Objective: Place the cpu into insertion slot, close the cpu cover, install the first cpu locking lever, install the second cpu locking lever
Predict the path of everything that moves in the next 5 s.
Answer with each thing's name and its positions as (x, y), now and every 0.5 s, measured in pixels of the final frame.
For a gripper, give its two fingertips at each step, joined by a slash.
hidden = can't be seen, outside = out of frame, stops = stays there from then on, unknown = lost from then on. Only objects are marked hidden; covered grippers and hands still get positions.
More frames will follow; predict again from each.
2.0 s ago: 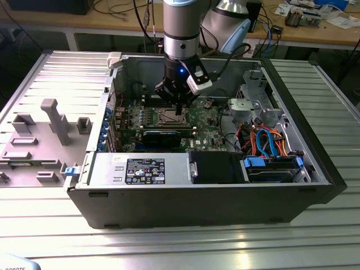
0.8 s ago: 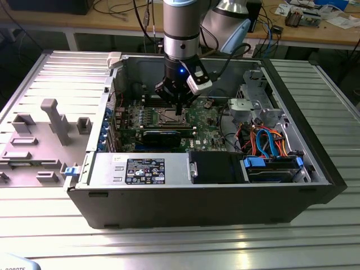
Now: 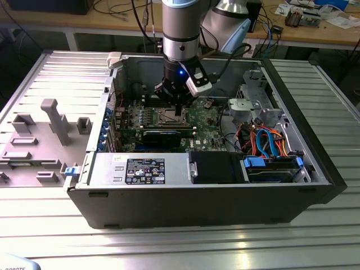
gripper: (178, 114)/(178, 114) (179, 117)/(178, 117) (177, 118)/(177, 118) (176, 120)/(176, 120) (172, 121)/(172, 121) (169, 121)/(169, 121) (169, 123)/(168, 123) (165, 123)/(165, 123) (163, 126)/(163, 126) (162, 125)/(162, 125) (160, 123)/(160, 123)

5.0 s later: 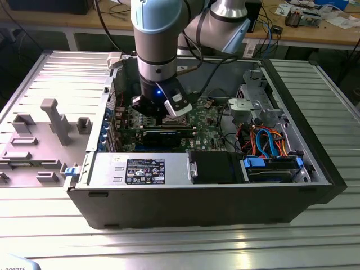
gripper: (160, 123)/(160, 123) (159, 116)/(158, 116) (162, 114)/(162, 114) (168, 117)/(167, 117) (166, 120)/(166, 120) (162, 121)/(162, 121) (163, 115)/(163, 115) (164, 115)/(164, 115) (164, 117)/(164, 117) (162, 119)/(162, 119) (158, 122)/(158, 122)

